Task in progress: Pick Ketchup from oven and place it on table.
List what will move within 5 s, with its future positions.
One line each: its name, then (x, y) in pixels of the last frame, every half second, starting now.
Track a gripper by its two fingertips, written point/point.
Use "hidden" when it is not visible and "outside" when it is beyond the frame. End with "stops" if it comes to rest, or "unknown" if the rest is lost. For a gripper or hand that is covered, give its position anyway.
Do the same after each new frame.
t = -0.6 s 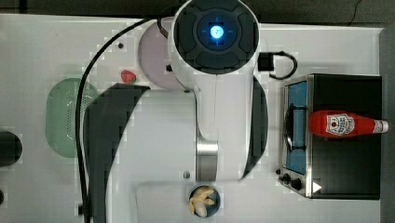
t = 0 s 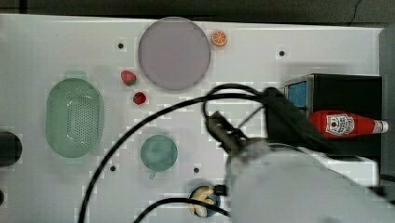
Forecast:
red ketchup bottle: (346, 124) (346, 124) (346, 124) (346, 124) (346, 125) (347, 126) (347, 127) (343, 111) hidden hidden hidden
gripper: (260, 168)/(224, 129) (315, 140)/(292, 101) (361, 148)/(350, 112) (350, 139)/(345, 106) (347, 140)/(345, 110) (349, 138)/(349, 116) (353, 139)/(349, 115) (341, 111)/(325, 87) (253, 79)/(228, 65) (210, 110)/(188, 101) (210, 127)/(192, 118)

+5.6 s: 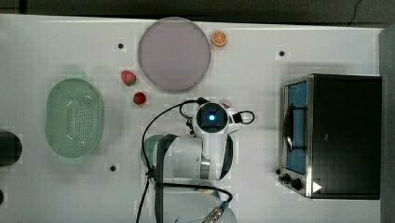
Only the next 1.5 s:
gripper: (218, 139)/(198, 129) (219, 132)/(198, 116) (236, 109)/(210, 82) (259, 115)/(225, 78)

